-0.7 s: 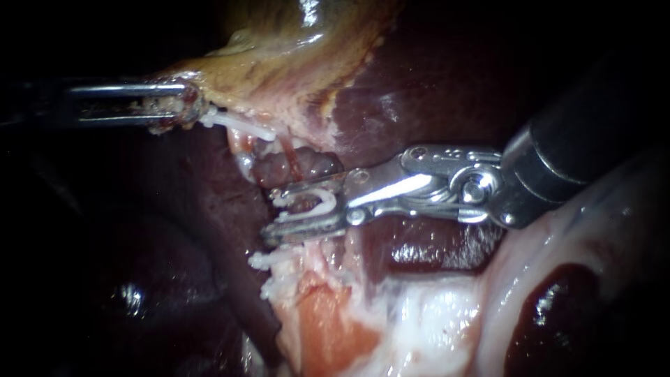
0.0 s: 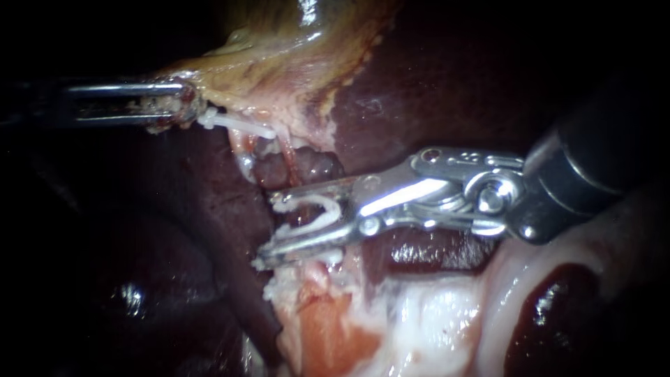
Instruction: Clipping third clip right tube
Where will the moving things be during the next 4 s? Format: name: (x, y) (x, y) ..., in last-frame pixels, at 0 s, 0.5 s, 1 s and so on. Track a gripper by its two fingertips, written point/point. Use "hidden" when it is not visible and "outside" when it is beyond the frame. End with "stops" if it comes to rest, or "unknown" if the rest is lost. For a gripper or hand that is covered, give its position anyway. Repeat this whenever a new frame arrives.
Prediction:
white surgical clip: (306, 218) (338, 202) (341, 194) (306, 198) (285, 202) (273, 210) (267, 208) (261, 202) (254, 200)
thin red tube: (297, 188) (296, 188) (294, 188) (293, 188) (289, 188) (276, 192) (267, 193) stops
right gripper: (272, 199)/(258, 261) (304, 183)/(294, 241) (307, 176)/(298, 229) (273, 180)/(261, 229) (254, 181)/(239, 231) (235, 189)/(221, 244) (223, 187)/(209, 245) (215, 189)/(206, 229) (206, 198)/(206, 214)

